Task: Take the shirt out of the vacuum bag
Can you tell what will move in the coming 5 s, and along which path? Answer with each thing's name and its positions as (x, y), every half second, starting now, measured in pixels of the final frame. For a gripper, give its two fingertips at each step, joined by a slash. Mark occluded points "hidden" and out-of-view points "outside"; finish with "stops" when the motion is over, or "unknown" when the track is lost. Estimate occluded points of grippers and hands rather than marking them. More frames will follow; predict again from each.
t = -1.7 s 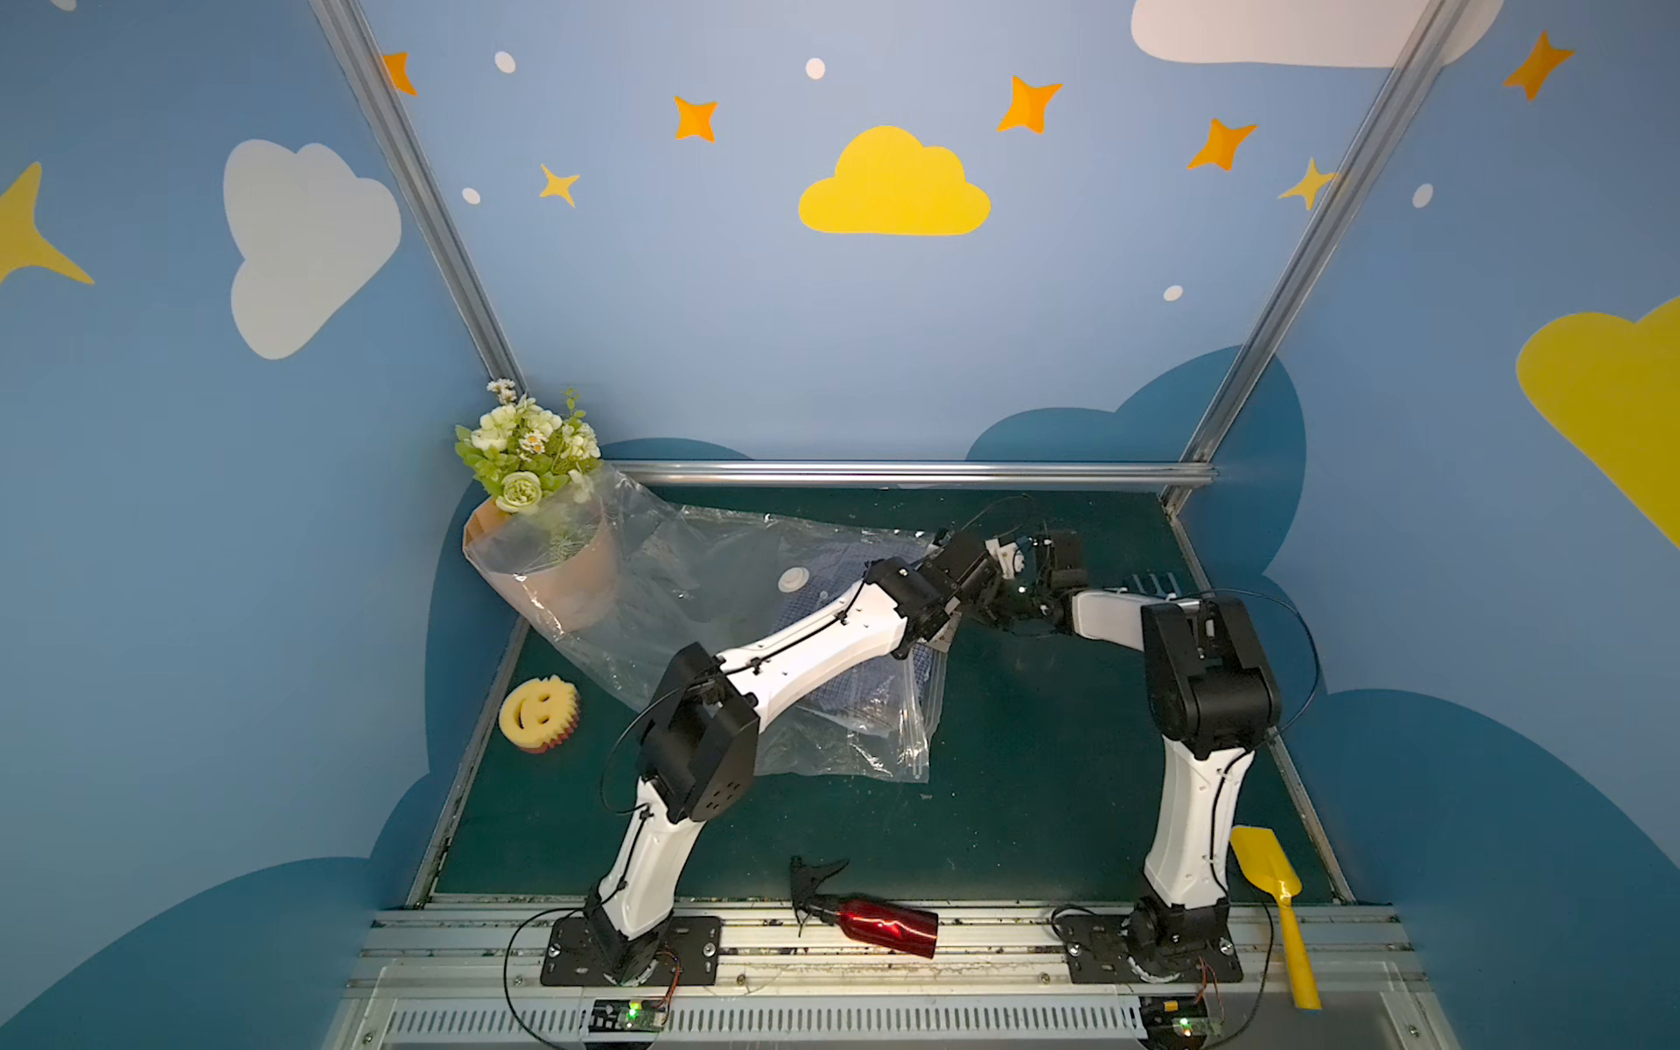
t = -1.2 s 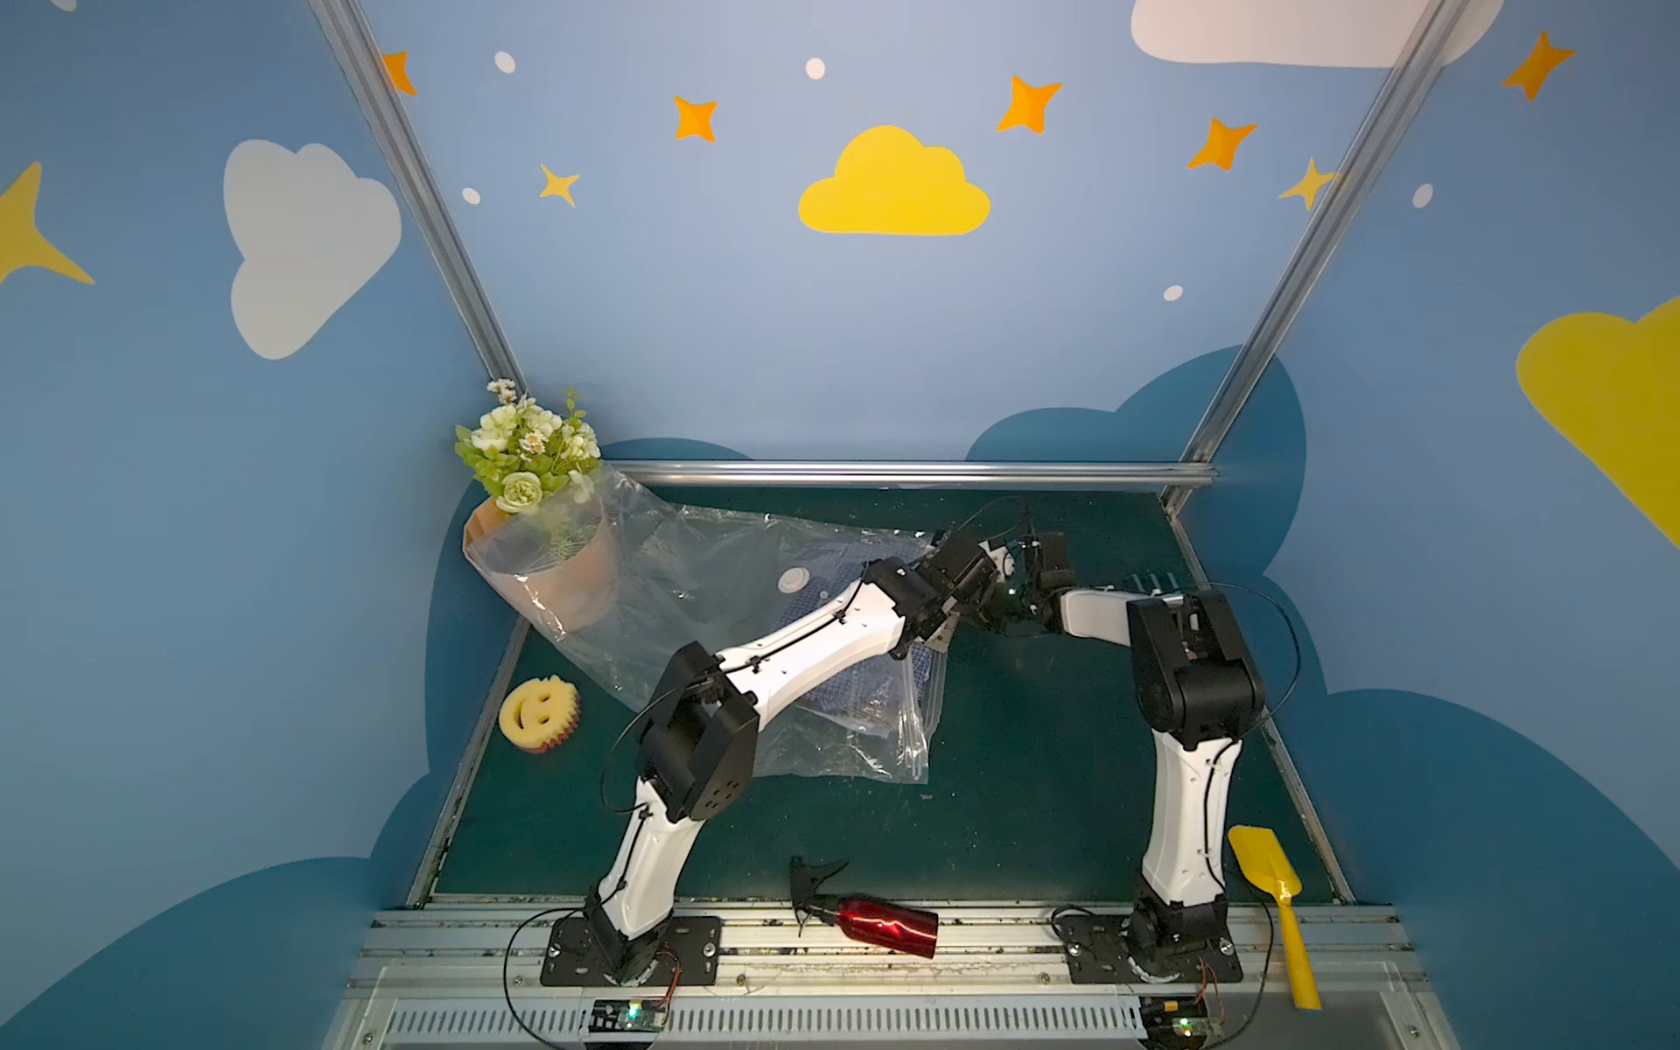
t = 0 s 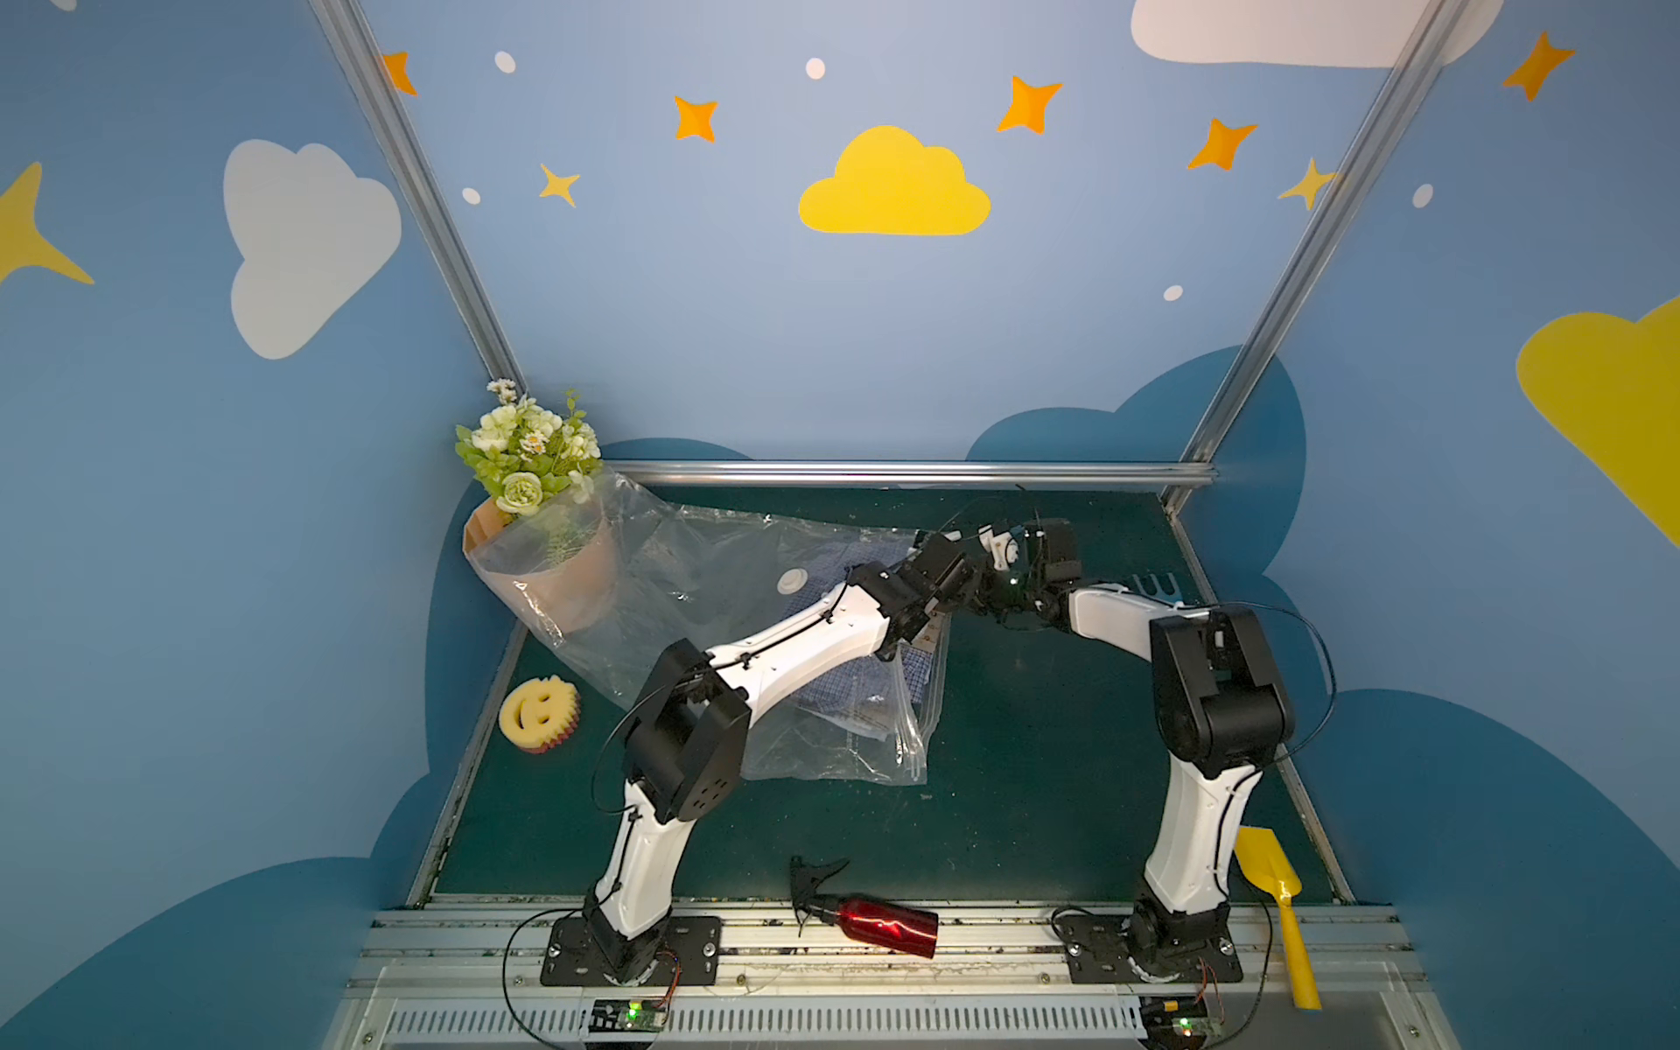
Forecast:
dark blue checked shirt: (864, 646) (879, 644) (895, 642) (911, 640) (963, 643) (1013, 657) (1057, 668) (1076, 651) (1084, 638) stops
robot's left gripper: (902, 617)/(903, 617) (890, 618)/(891, 618) (885, 617)/(886, 618) (884, 618)/(886, 618) (881, 620)/(883, 620) (878, 617)/(880, 618) (858, 617)/(860, 618) (846, 613)/(848, 613) stops
robot's right gripper: (939, 587)/(939, 587) (953, 585)/(953, 585) (967, 586)/(967, 586) (991, 586)/(991, 586) (1044, 604)/(1044, 604) (1096, 626)/(1096, 626) (1129, 632)/(1130, 632) (1139, 604)/(1139, 604) (1140, 596)/(1140, 596) (1151, 592)/(1151, 592) (1132, 583)/(1132, 583)

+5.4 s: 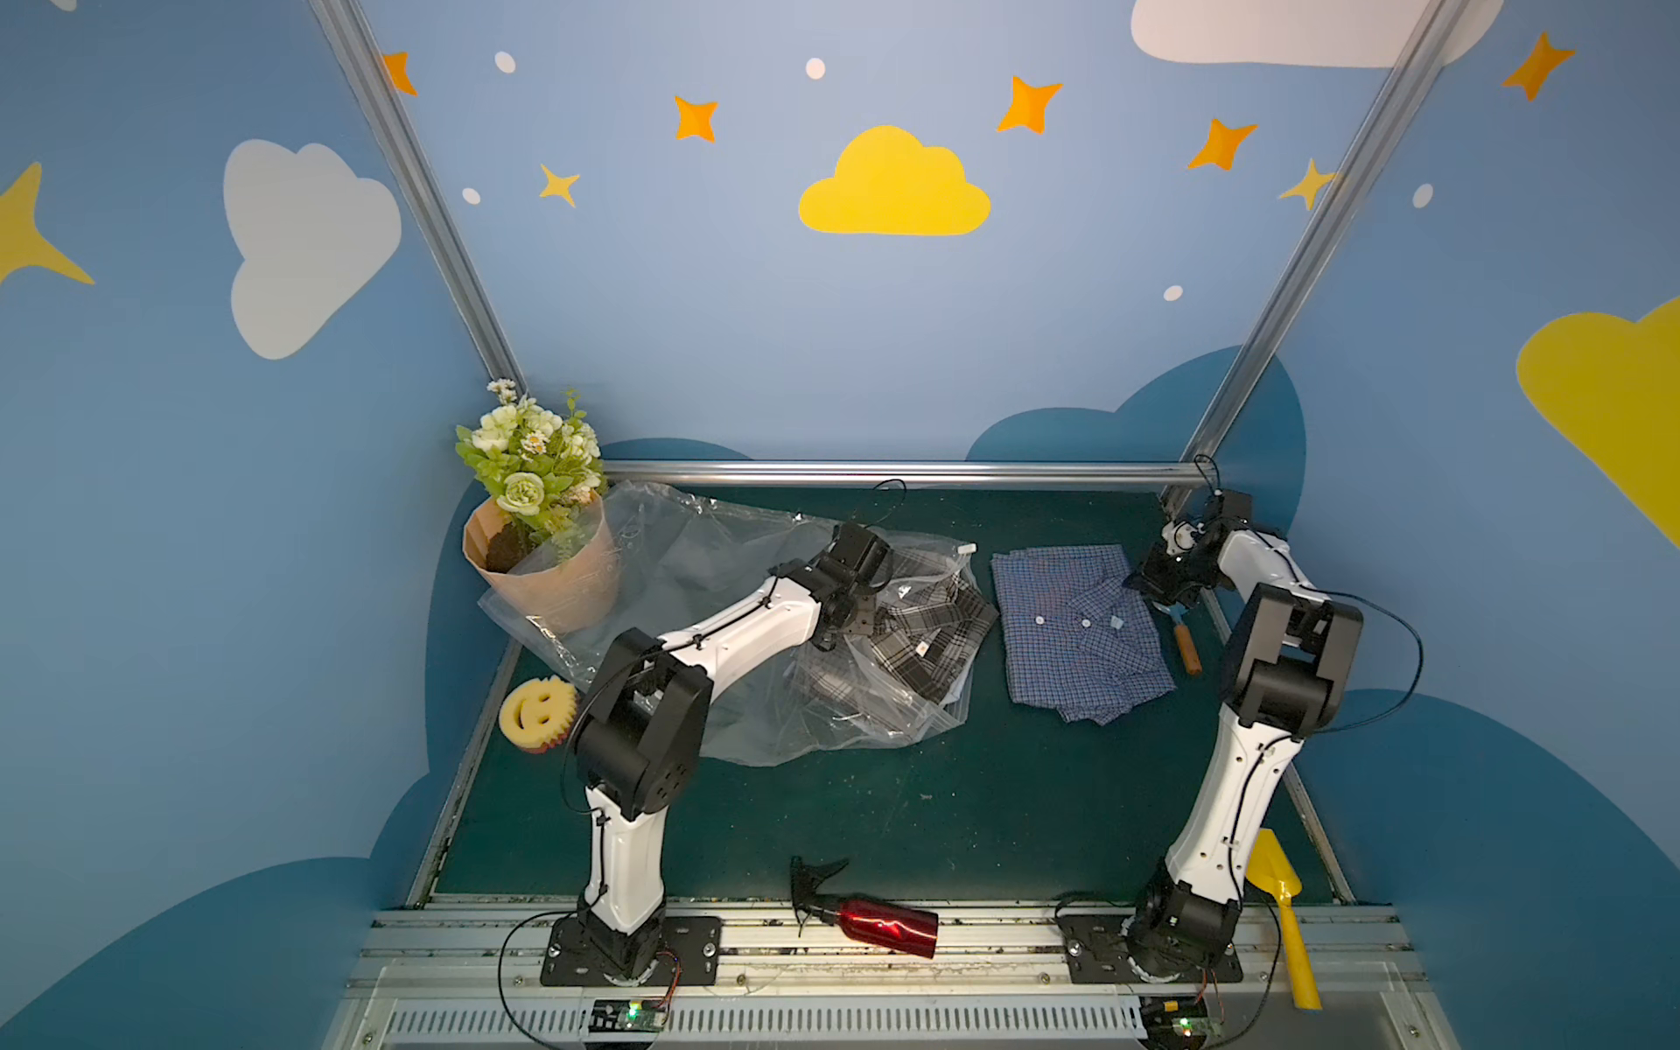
robot's left gripper: (843, 611)/(845, 611) (841, 610)/(844, 610) (840, 601)/(843, 601) (839, 601)/(842, 601) (839, 605)/(842, 605) (843, 606)/(847, 606) (848, 606)/(852, 606) (849, 605)/(854, 606) (852, 605)/(856, 605) (854, 605)/(858, 605) (873, 616)/(895, 618)
robot's right gripper: (1124, 583)/(1133, 589) (1143, 541)/(1160, 550) (1039, 594)/(1050, 601) (1034, 606)/(1044, 613) (1034, 595)/(1045, 602) (1004, 593)/(1017, 604) (970, 618)/(981, 629) (965, 623)/(976, 635) (964, 628)/(976, 639) (959, 637)/(970, 648) (952, 641)/(963, 652)

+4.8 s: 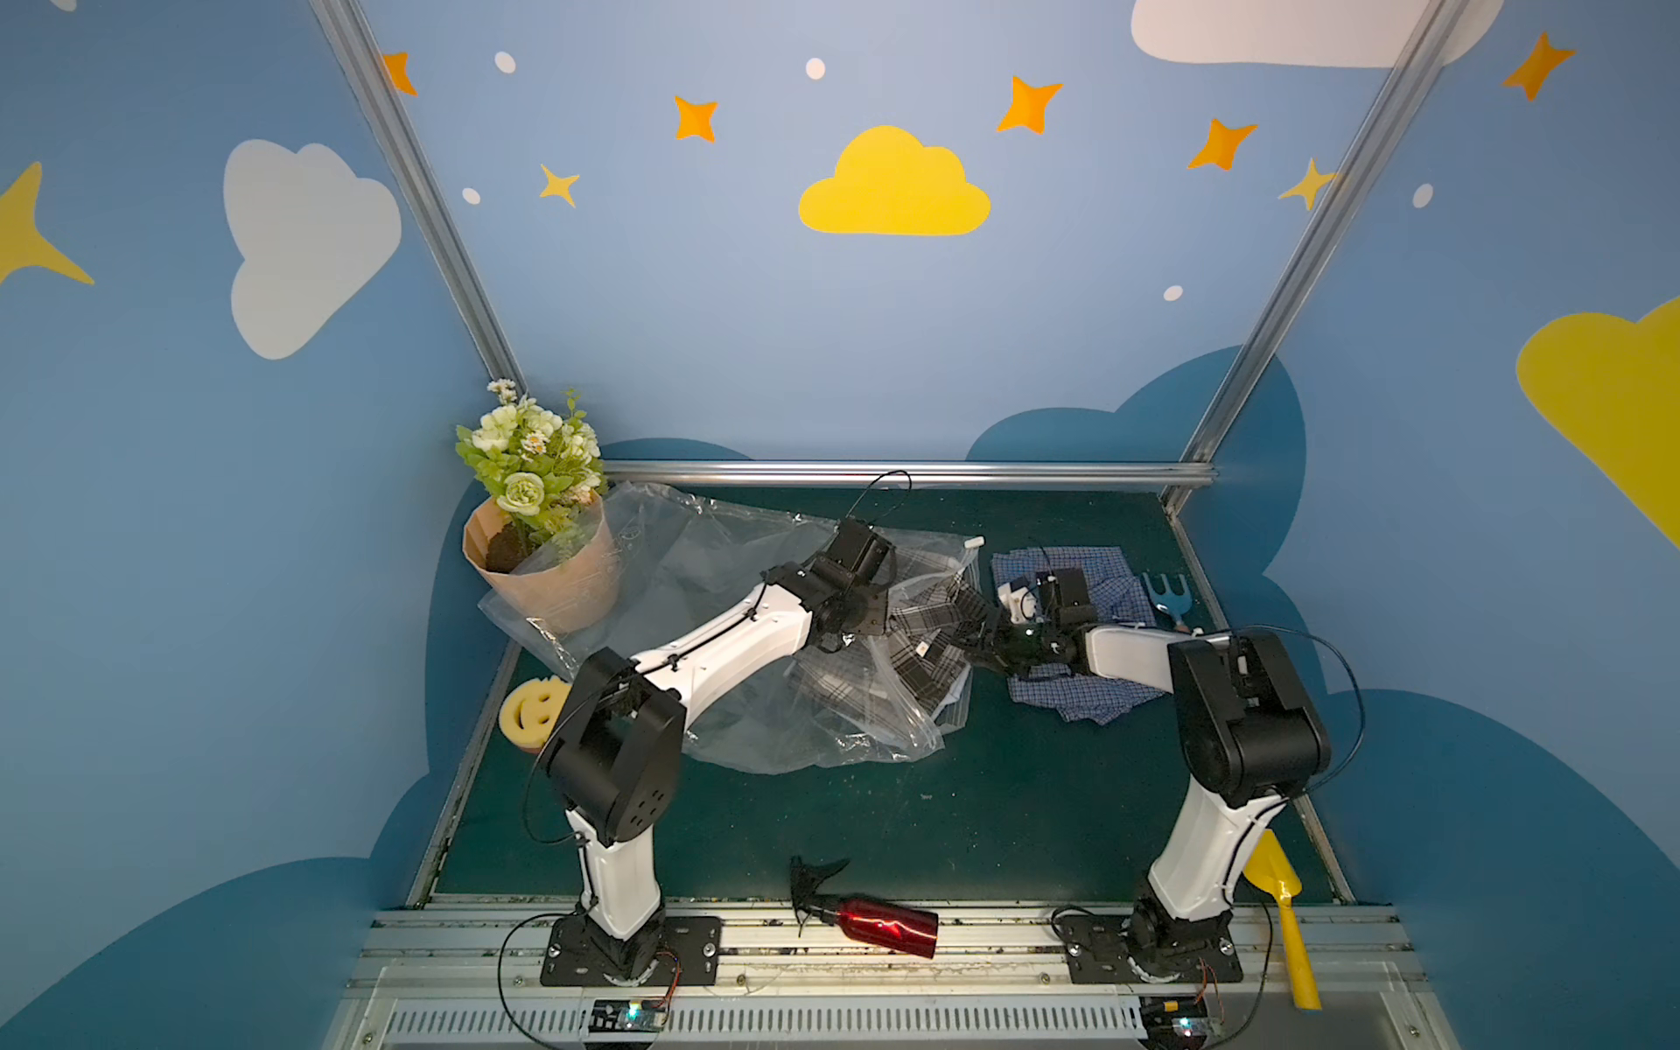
robot's left gripper: (858, 608)/(869, 609) (904, 628)/(939, 632) (919, 644)/(960, 657) (922, 638)/(926, 640) (918, 626)/(918, 626) (918, 626)/(918, 626) (918, 626)/(918, 626) (913, 626)/(913, 626) (899, 627)/(899, 627) stops
robot's right gripper: (953, 641)/(964, 652) (951, 638)/(961, 648) (952, 634)/(961, 645) (958, 637)/(968, 649) (961, 639)/(974, 653) (961, 640)/(974, 655) (956, 642)/(966, 654) (954, 637)/(954, 637) (961, 620)/(961, 620) (984, 624)/(984, 624) (973, 635)/(980, 643)

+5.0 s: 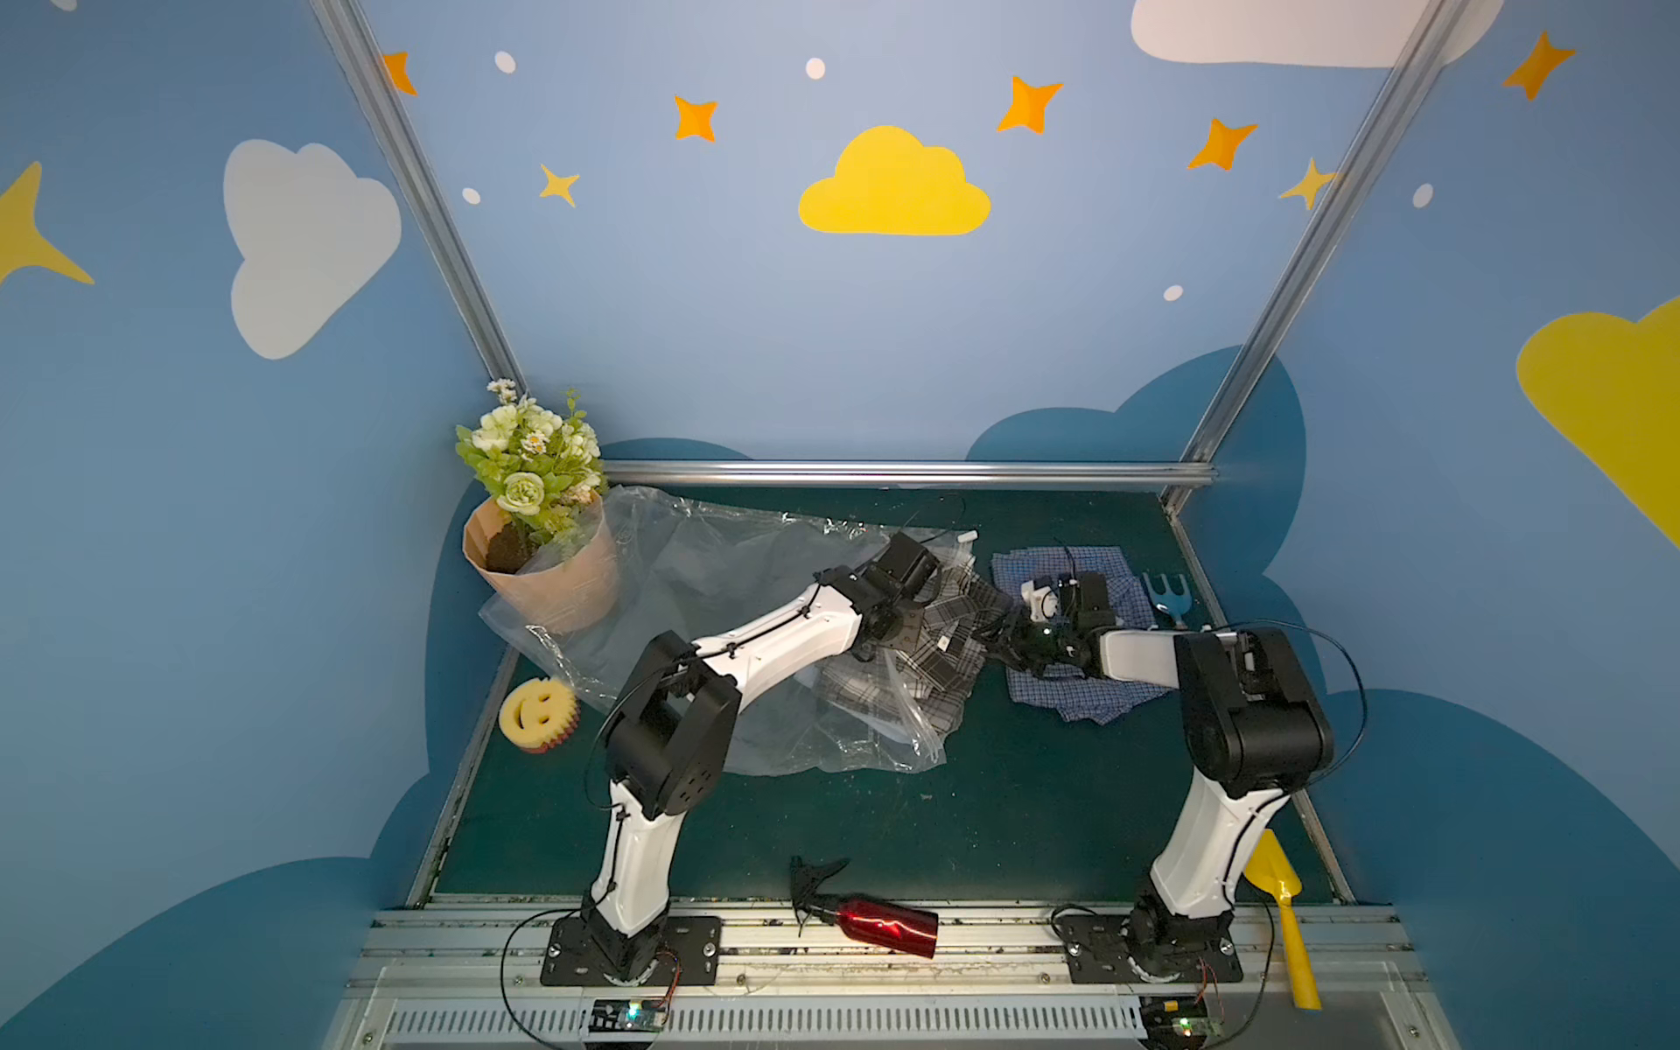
grey plaid shirt: (908, 648) (930, 644) (965, 640) (1013, 645) (1035, 652) (1057, 659) (1066, 661) stops
robot's left gripper: (892, 625)/(892, 625) (886, 628)/(886, 628) (872, 626)/(873, 626) (871, 620)/(873, 621) (870, 598)/(911, 602) (977, 626)/(1012, 633) (981, 638)/(1012, 638) (987, 638)/(1015, 638) (982, 641)/(1011, 641) (994, 643)/(1001, 643) (1007, 635)/(1010, 635)
robot's right gripper: (973, 635)/(980, 643) (985, 617)/(985, 617) (1028, 609)/(1028, 609) (1099, 609)/(1099, 609) (1129, 627)/(1130, 627) (1129, 629)/(1130, 629) (1127, 627)/(1127, 627) stops

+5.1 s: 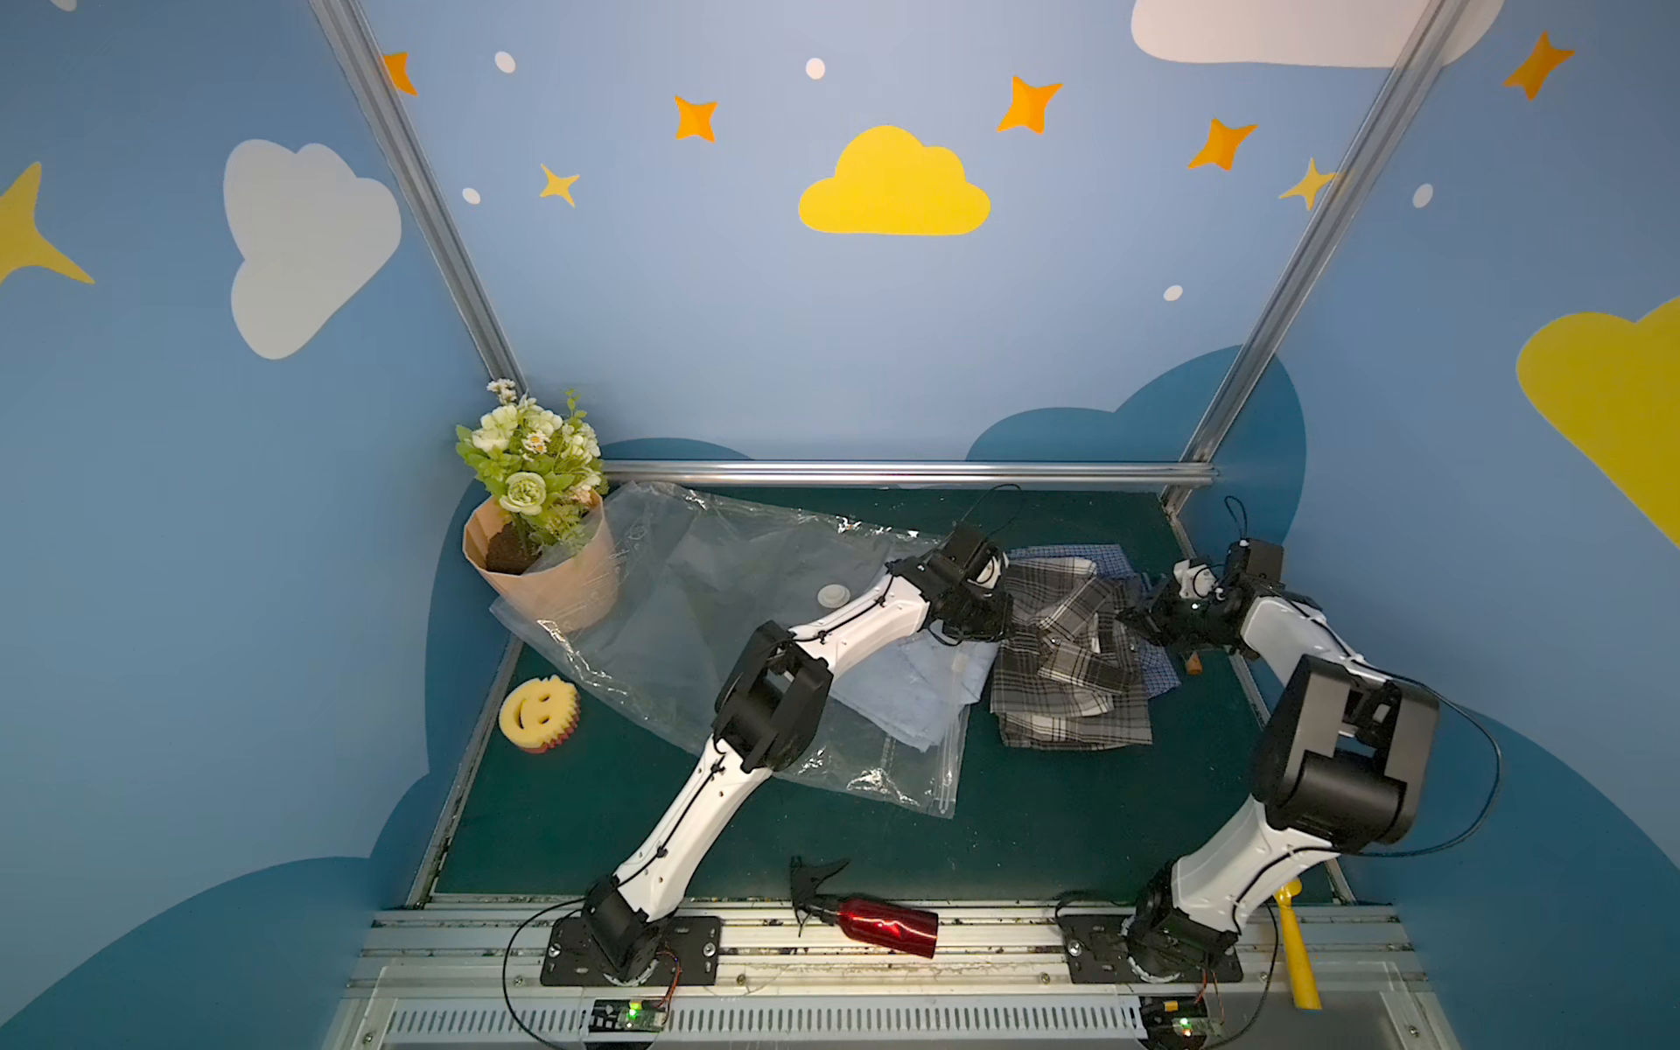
grey plaid shirt: (1071, 654) (1087, 633) (1102, 612) (1102, 614) (1110, 614) (1112, 618) (1113, 619) (1113, 619) (1102, 604) (1096, 613) (1091, 623)
robot's left gripper: (1011, 632)/(1014, 632) (1048, 581)/(1052, 581) (1040, 613)/(1044, 613) (1038, 592)/(1043, 592) (1026, 586)/(1056, 581) (1031, 622)/(1060, 614) (1039, 645)/(1063, 636) (1054, 639)/(1058, 637) (1061, 608)/(1063, 608) (1038, 645)/(1040, 645) (1025, 650)/(1051, 644)
robot's right gripper: (1119, 616)/(1119, 616) (1137, 577)/(1137, 577) (1142, 562)/(1142, 562) (1143, 568)/(1143, 568) (1144, 564)/(1144, 564) (1141, 567)/(1142, 567) (1140, 566)/(1140, 566) (1139, 566)/(1139, 566) (1130, 562)/(1130, 562) (1122, 577)/(1122, 577) (1142, 578)/(1151, 588)

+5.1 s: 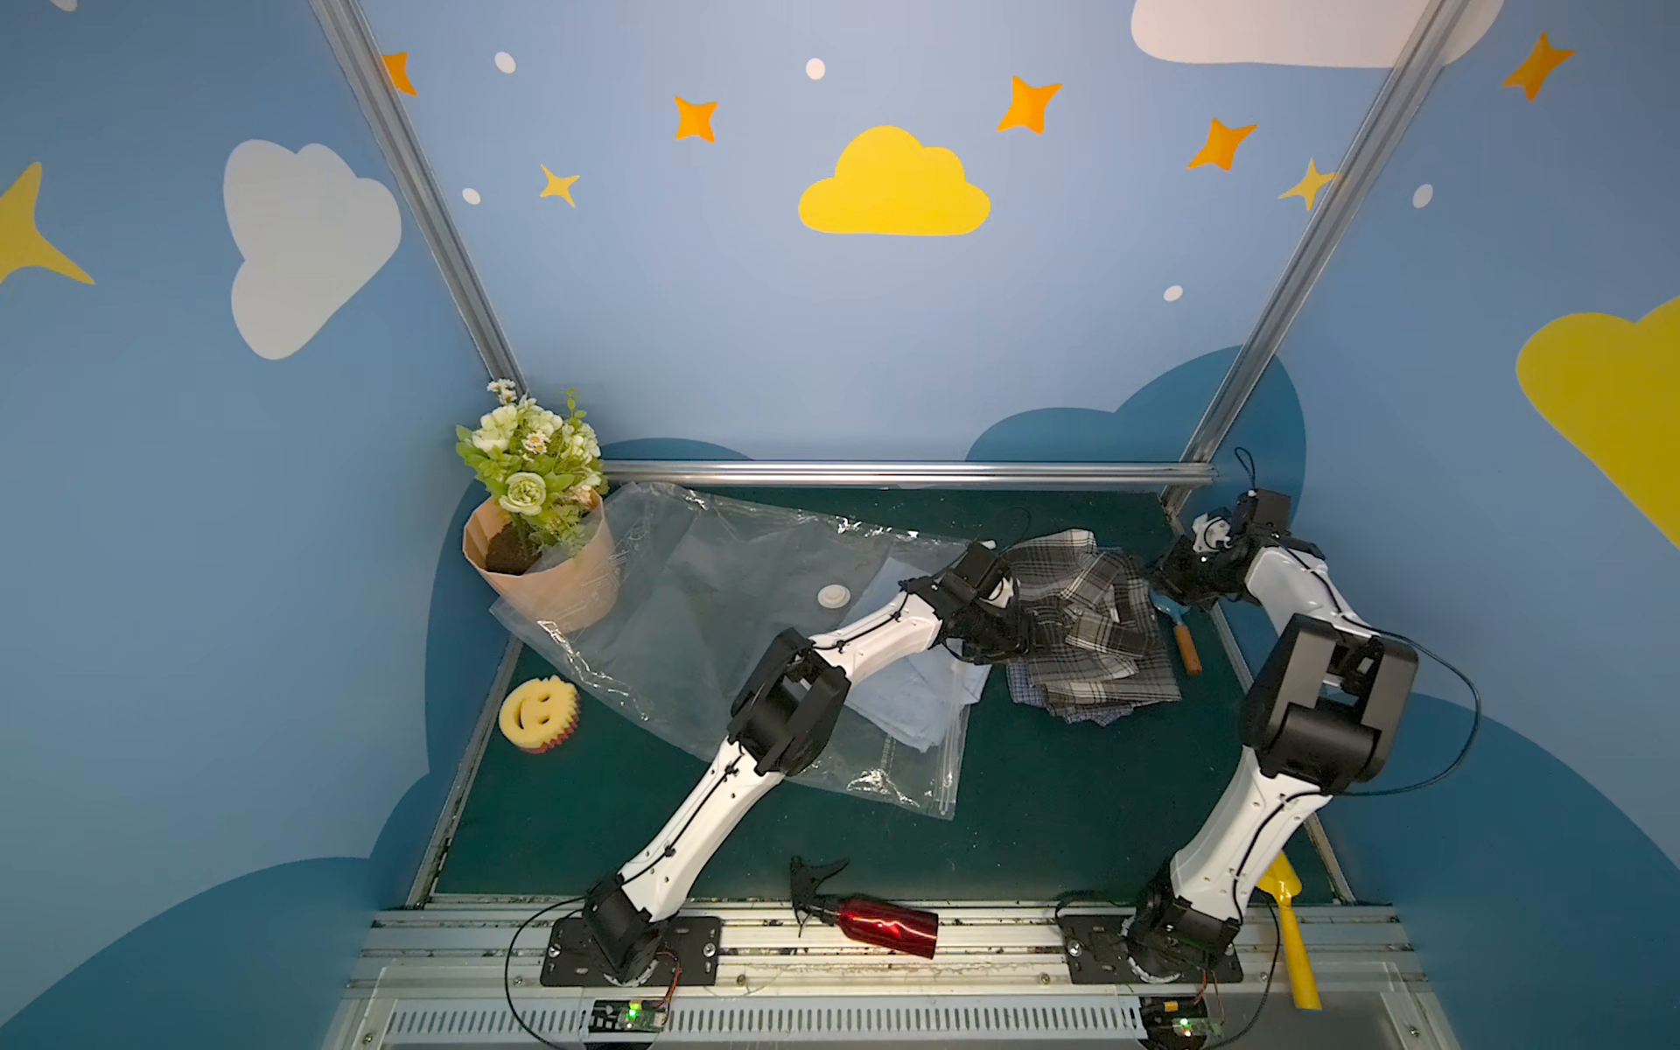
robot's left gripper: (1018, 655)/(1049, 648) (980, 587)/(1015, 581) (940, 617)/(979, 615) (940, 652)/(982, 653) (937, 663)/(982, 672) (935, 664)/(970, 672) (930, 675)/(965, 690) (938, 675)/(947, 679) (940, 647)/(942, 647) stops
robot's right gripper: (1140, 571)/(1150, 580) (1109, 561)/(1112, 566) (1107, 564)/(1111, 571) (1049, 577)/(1051, 582) (1036, 609)/(1038, 614) (1061, 576)/(1065, 581) (1055, 606)/(1060, 612) (1053, 609)/(1057, 615) (1004, 627)/(1012, 636) (972, 648)/(984, 661) (980, 649)/(996, 662)

